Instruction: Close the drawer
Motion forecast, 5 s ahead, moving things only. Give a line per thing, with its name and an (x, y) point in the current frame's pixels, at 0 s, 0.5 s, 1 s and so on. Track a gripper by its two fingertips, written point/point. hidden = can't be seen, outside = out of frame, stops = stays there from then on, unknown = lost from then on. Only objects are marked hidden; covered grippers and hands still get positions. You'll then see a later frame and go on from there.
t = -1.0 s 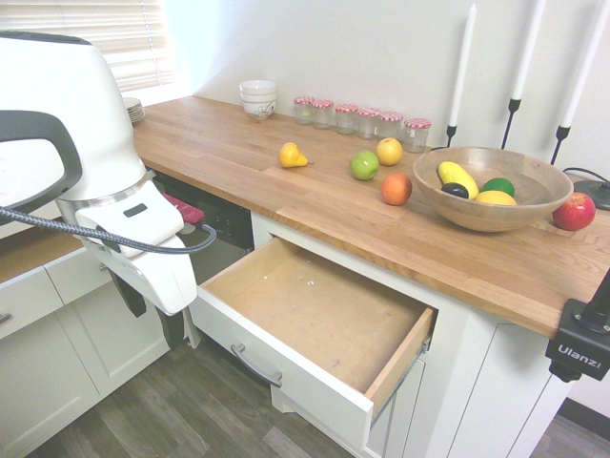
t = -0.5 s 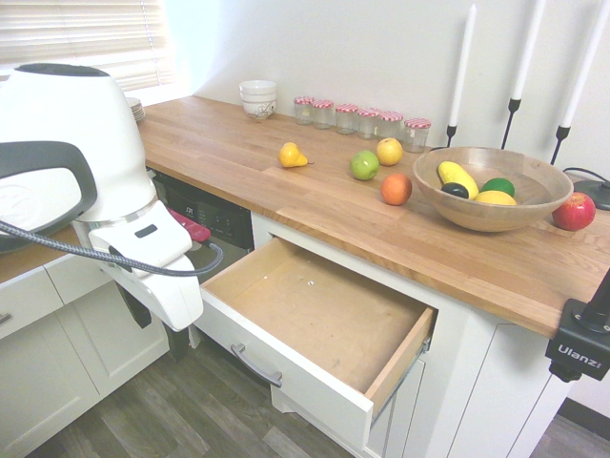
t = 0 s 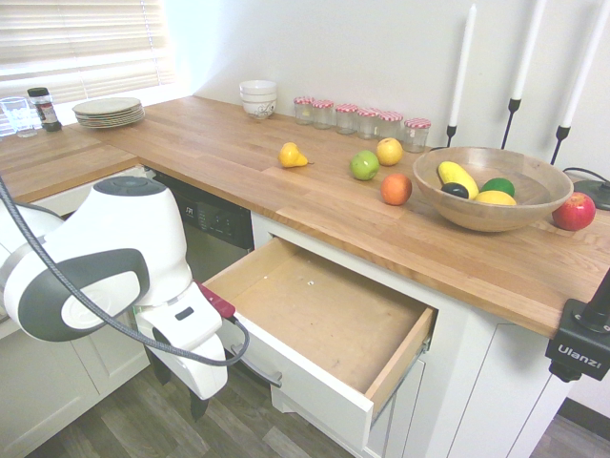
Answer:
white wooden drawer with metal handle: (309, 333) (309, 333) (309, 333) (309, 333) (309, 333) (311, 331) (316, 327) (325, 317) (339, 301) (347, 292) (351, 288)
gripper: (200, 411)/(170, 381) (221, 448)/(192, 418) (234, 439)/(207, 411) (232, 432)/(213, 412) (227, 426)/(219, 417) (234, 409)/(232, 408) (252, 382)/(252, 382) (271, 362)/(271, 362) (300, 333)/(300, 333) (312, 310)/(312, 310) (317, 307)/(317, 307)

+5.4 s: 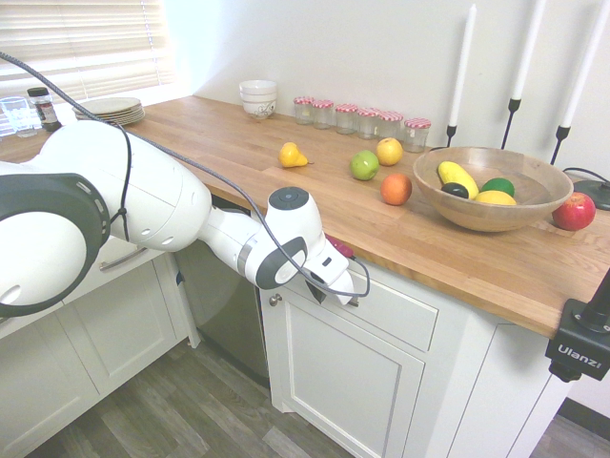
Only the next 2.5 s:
gripper: (321, 297)/(321, 297) (315, 316)/(315, 316) (298, 366)/(298, 366) (277, 366)/(277, 366) (214, 392)/(214, 392) (211, 394)/(211, 394)

